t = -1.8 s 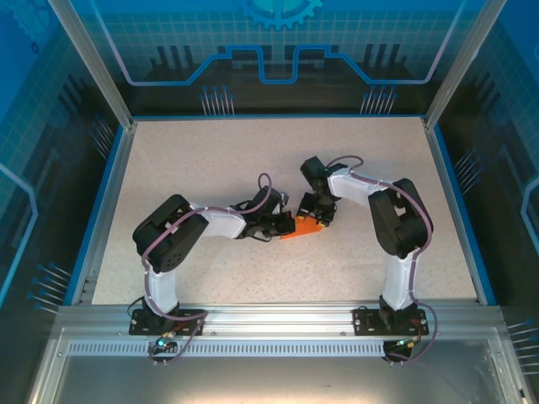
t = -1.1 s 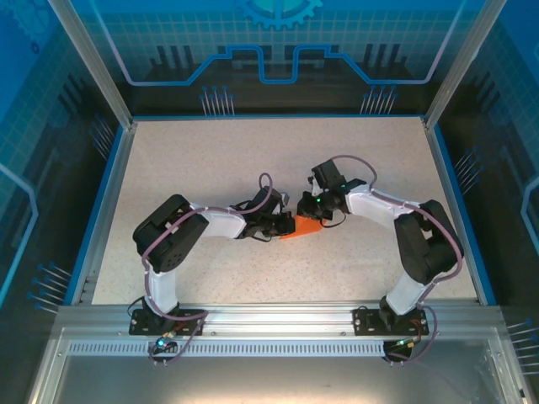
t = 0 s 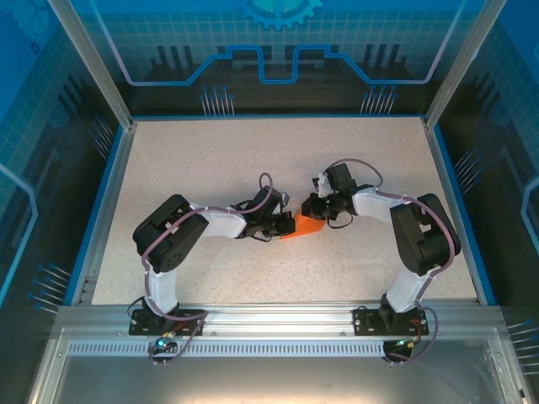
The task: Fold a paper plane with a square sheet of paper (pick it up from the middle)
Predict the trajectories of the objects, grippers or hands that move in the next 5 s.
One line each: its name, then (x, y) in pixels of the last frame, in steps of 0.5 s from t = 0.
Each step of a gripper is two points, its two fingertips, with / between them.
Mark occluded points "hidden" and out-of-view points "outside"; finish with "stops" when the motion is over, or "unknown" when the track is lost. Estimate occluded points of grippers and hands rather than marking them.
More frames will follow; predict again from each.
orange folded paper: (307, 219) (307, 219) (307, 219) (303, 220) (298, 222) stops
robot's left gripper: (293, 229)/(293, 229) (293, 229)/(293, 229) (293, 230)/(293, 230) (290, 231)/(290, 231) (280, 239)/(280, 239) stops
robot's right gripper: (302, 213)/(303, 214) (305, 218)/(305, 218) (311, 213)/(311, 214) (315, 208)/(316, 208) (302, 210)/(303, 211) (314, 201)/(315, 201) (303, 209)/(304, 209) (286, 233)/(287, 233) (296, 221)/(296, 221) (316, 204)/(316, 204) (304, 208)/(305, 208)

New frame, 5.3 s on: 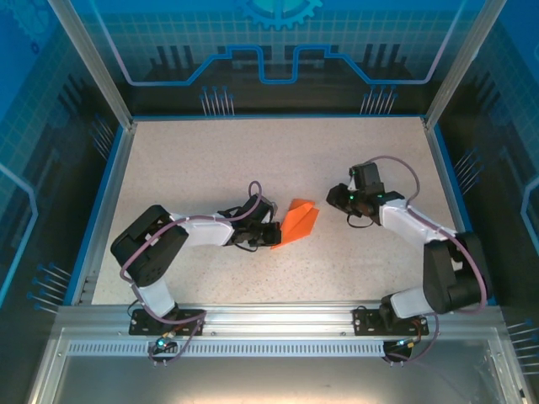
orange folded paper: (297, 222) (296, 222) (296, 223) (305, 212) (303, 211) (297, 216) stops
robot's left gripper: (278, 240)/(279, 240) (278, 240)/(278, 240) (278, 240)/(278, 240) (278, 240)/(278, 240) (274, 241)/(274, 241) (287, 226)/(289, 225) (296, 226)/(297, 226) (294, 230)/(294, 230) (292, 231)/(293, 231) (293, 231)/(293, 231) (289, 227)/(296, 226)
robot's right gripper: (329, 198)/(335, 201) (292, 215)/(294, 216) (294, 220)/(295, 220) (306, 207)/(307, 207) (308, 201)/(310, 201) (286, 216)/(288, 216) (296, 207)/(298, 208) (298, 206)/(300, 207) (301, 201)/(302, 202) (312, 188)/(313, 189) (312, 182)/(324, 186)

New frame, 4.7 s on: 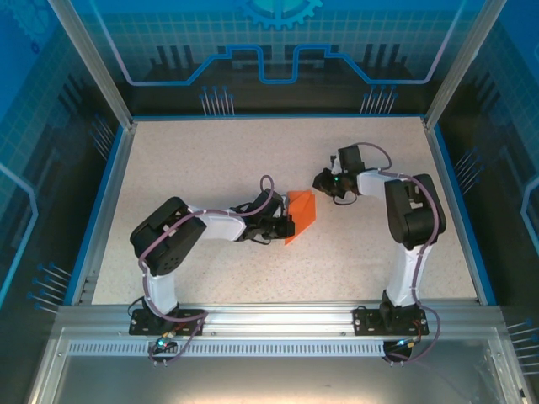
orange folded paper: (300, 213) (299, 213) (298, 213) (298, 211) (302, 197) (302, 189) hidden hidden (273, 219) stops
robot's left gripper: (292, 232)/(293, 232) (284, 216)/(294, 215) (270, 222)/(281, 218) (264, 220)/(276, 215) (237, 212)/(254, 203) (212, 211)/(230, 199) (198, 210)/(217, 197) (196, 211)/(216, 197) (198, 213)/(218, 199) (216, 218)/(235, 204) (223, 222)/(243, 209)
robot's right gripper: (314, 186)/(317, 187) (303, 197)/(315, 201) (295, 212)/(304, 215) (293, 213)/(294, 213) (298, 188)/(299, 188) (293, 192)/(294, 191) (284, 206)/(287, 203) (276, 217)/(282, 211) (256, 224)/(278, 208) (291, 218)/(311, 209) (290, 224)/(302, 217)

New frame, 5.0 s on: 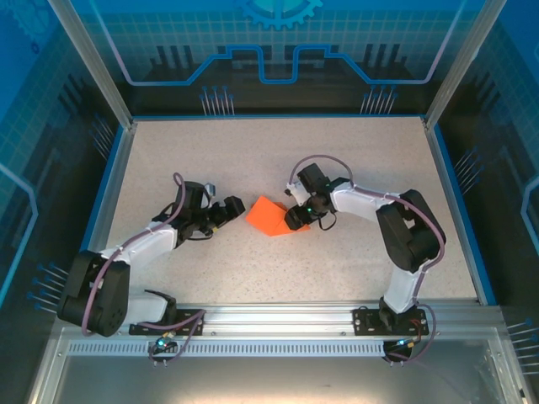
orange folded paper: (273, 219) (274, 215) (268, 208) (257, 198) (254, 193) (254, 198) (254, 202) (254, 205) (253, 209) (258, 208) (260, 210)
robot's left gripper: (224, 222)/(243, 209) (226, 222)/(245, 209) (228, 222)/(246, 209) (245, 215)/(255, 204) (252, 206)/(255, 201) (254, 207)/(254, 207) (253, 217)/(254, 217) (249, 222)/(249, 222) (252, 220)/(252, 220) (257, 219)/(258, 219) (259, 221)/(259, 221)
robot's right gripper: (290, 224)/(302, 217) (291, 220)/(297, 218) (286, 220)/(286, 219) (270, 210)/(270, 210) (269, 205)/(269, 205) (270, 208)/(271, 208) (276, 215)/(282, 218) (260, 222)/(264, 221) (265, 216)/(274, 213) (271, 220)/(278, 219) (275, 221)/(281, 219)

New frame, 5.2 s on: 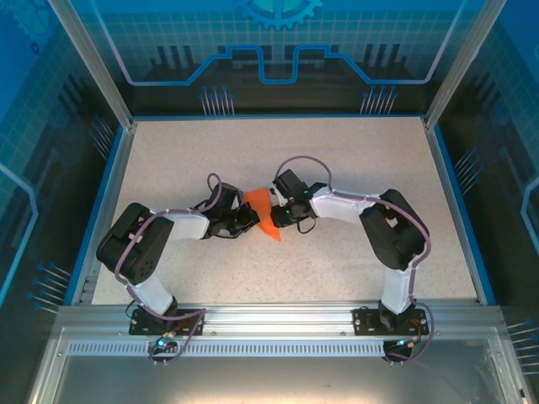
robot's left gripper: (258, 222)/(259, 221) (258, 222)/(259, 222) (258, 222)/(259, 222) (258, 221)/(259, 221) (258, 220)/(259, 220) (257, 222)/(259, 219) (254, 220)/(256, 219) (255, 219)/(255, 219) (254, 220)/(255, 219) (247, 219)/(253, 214) (227, 209)/(237, 199)
robot's right gripper: (276, 220)/(283, 218) (268, 230)/(276, 223) (262, 236)/(268, 226) (261, 236)/(265, 228) (261, 231)/(265, 224) (262, 228)/(263, 227) (263, 232)/(264, 231) (259, 233)/(265, 222) (258, 226)/(261, 221) (262, 226)/(262, 226) (257, 221)/(257, 221)

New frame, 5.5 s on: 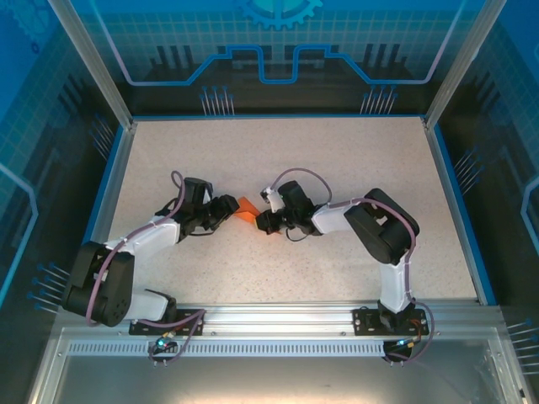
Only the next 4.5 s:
orange folded paper: (252, 213) (257, 208) (260, 205) (264, 203) stops
robot's left gripper: (227, 216)/(237, 207) (233, 217)/(243, 210) (240, 219)/(248, 213) (251, 210)/(256, 207) (258, 204)/(261, 202) (260, 204)/(262, 203) stops
robot's right gripper: (256, 222)/(256, 222) (261, 216)/(261, 216) (266, 213)/(266, 213) (268, 212)/(268, 212) (269, 211)/(269, 211) (270, 211)/(270, 211) stops

